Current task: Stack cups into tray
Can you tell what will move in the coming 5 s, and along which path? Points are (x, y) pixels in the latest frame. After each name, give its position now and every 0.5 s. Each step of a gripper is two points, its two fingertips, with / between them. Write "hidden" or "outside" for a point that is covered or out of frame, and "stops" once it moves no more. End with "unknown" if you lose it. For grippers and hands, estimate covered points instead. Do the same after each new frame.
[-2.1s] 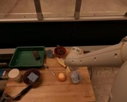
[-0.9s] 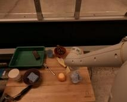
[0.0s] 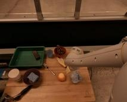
robot's right gripper: (68, 72)/(80, 66) (67, 63)/(80, 57) (58, 56)/(70, 49) (58, 56)/(70, 49) (53, 56)/(64, 49) (48, 56)/(57, 48) (47, 55)/(54, 48) (45, 57)/(53, 50) (43, 59)/(50, 51) (46, 58)/(50, 49) (47, 59)/(50, 50)

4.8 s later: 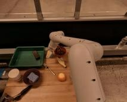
small blue cup: (50, 54) (50, 54) (50, 54) (50, 54) (50, 53) (51, 52) (51, 49) (50, 48) (48, 49) (38, 55) (37, 57)
robot's right gripper: (47, 58)/(50, 49) (46, 61)/(49, 52) (45, 62)/(48, 53) (44, 59)/(45, 55) (46, 57)/(46, 56) (48, 54)/(48, 53) (48, 50)/(49, 50) (47, 49)/(47, 49) (45, 51)/(45, 50) (35, 58)/(36, 57) (33, 59)/(34, 59)

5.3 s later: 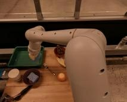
small blue cup: (37, 57) (26, 62) (16, 66) (13, 68) (13, 69) (14, 70) (15, 71) (15, 72) (15, 73) (14, 74) (14, 74)
robot's right gripper: (33, 59)/(34, 59) (23, 64)/(23, 64) (11, 72)/(11, 71) (8, 73)/(9, 72) (9, 74)/(9, 73) (11, 75)/(11, 74) (11, 78)/(13, 72) (10, 81)/(15, 70) (10, 82)/(14, 70) (7, 77)/(12, 65) (7, 76)/(12, 63)

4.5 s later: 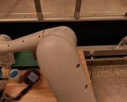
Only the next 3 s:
robot's right gripper: (7, 77)/(12, 65) (7, 76)/(12, 63) (6, 79)/(10, 67) (6, 83)/(10, 71) (9, 87)/(13, 76) (9, 86)/(13, 76) (9, 83)/(11, 79)

